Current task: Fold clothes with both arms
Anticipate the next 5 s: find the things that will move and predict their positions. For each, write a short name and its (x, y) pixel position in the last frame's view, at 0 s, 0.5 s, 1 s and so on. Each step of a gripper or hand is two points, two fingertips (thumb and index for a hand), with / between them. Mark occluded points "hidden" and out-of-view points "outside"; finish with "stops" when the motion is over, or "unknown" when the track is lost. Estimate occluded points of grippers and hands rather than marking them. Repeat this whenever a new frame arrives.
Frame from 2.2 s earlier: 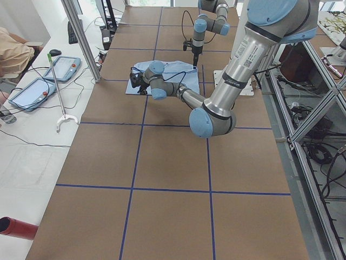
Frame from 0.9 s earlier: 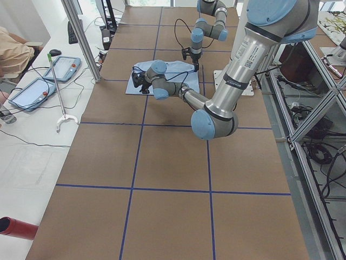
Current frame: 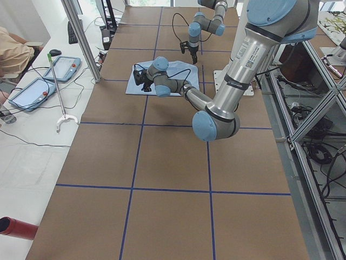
robot's left gripper: (143, 90)/(141, 84) (144, 87)/(142, 81) (147, 86)/(146, 80) (148, 85)/(146, 79) (148, 85)/(147, 79) (148, 85)/(147, 79) (148, 85)/(147, 78) (148, 84)/(147, 78) (149, 84)/(147, 78) (168, 82)/(165, 76) (191, 92)/(187, 87)
robot's right gripper: (195, 63)/(192, 55) (190, 63)/(188, 54) (186, 67)/(188, 59) (185, 68)/(191, 63) (184, 67)/(193, 64) (188, 68)/(196, 66) (190, 69)/(198, 66) (192, 69)/(196, 68) (194, 68)/(195, 68) stops

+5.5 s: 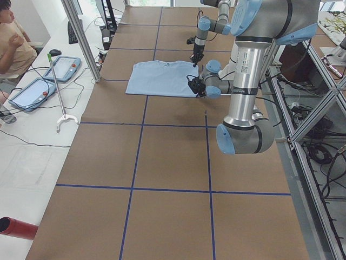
light blue shirt: (163, 79) (163, 79) (163, 79) (165, 79) (166, 79) (168, 79) (166, 80) (164, 81) (161, 82) (159, 83) (156, 84)
human hand on the left: (15, 36)/(19, 36) (22, 37)/(27, 39) (29, 38)/(34, 41) (28, 31)/(33, 34) (24, 22)/(29, 21) (19, 12)/(25, 9) (17, 11)/(23, 7) (16, 12)/(22, 8) (15, 13)/(21, 9) (27, 24)/(32, 23) (40, 35)/(44, 37)
robot's left gripper: (197, 96)/(193, 91) (200, 98)/(196, 93) (200, 97)/(199, 94) (200, 92)/(200, 92) (209, 78)/(209, 77) (202, 68)/(202, 67) (185, 69)/(185, 69) (173, 74)/(173, 74) (161, 78)/(161, 78) (138, 96)/(138, 95) (133, 104)/(130, 93)
robot's right gripper: (195, 67)/(195, 67) (195, 67)/(195, 67) (195, 67)/(195, 67) (195, 67)/(195, 67) (197, 62)/(197, 62) (191, 54)/(191, 54) (175, 53)/(175, 53) (164, 57)/(165, 57) (156, 61)/(156, 61) (140, 67)/(142, 67) (130, 58)/(137, 55)

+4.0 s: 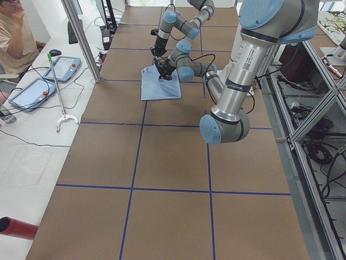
human hand on the left: (15, 13)/(21, 9) (28, 24)/(33, 23) (41, 35)/(45, 37) (45, 38)/(49, 41) (45, 38)/(50, 41) (31, 28)/(36, 29) (18, 17)/(22, 16) (6, 8)/(10, 4) (10, 8)/(14, 5) stops
robot's left gripper: (160, 79)/(160, 79) (137, 96)/(137, 96) (133, 104)/(130, 93) (131, 112)/(132, 99) (126, 146)/(132, 131) (142, 177)/(149, 159) (167, 186)/(173, 167) (177, 178)/(182, 160) (172, 172)/(176, 153) (169, 169)/(172, 150) (164, 166)/(168, 148)
robot's right gripper: (155, 61)/(156, 61) (139, 67)/(142, 67) (130, 57)/(137, 55) (134, 34)/(140, 31) (150, 12)/(152, 9) (173, 8)/(174, 4) (181, 9)/(182, 5) (187, 7)/(188, 3) (185, 5)/(186, 1) (180, 3)/outside (180, 3)/outside

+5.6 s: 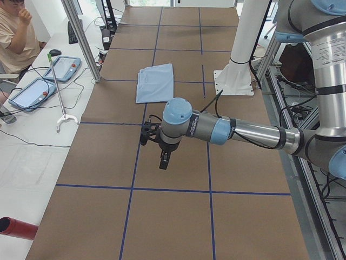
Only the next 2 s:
human hand on the left: (21, 11)/(25, 9) (23, 13)/(27, 12) (25, 16)/(29, 15) stops
robot's left gripper: (162, 166)/(166, 148) (164, 169)/(167, 150) (164, 174)/(167, 155) (163, 180)/(166, 162) (163, 189)/(168, 171)

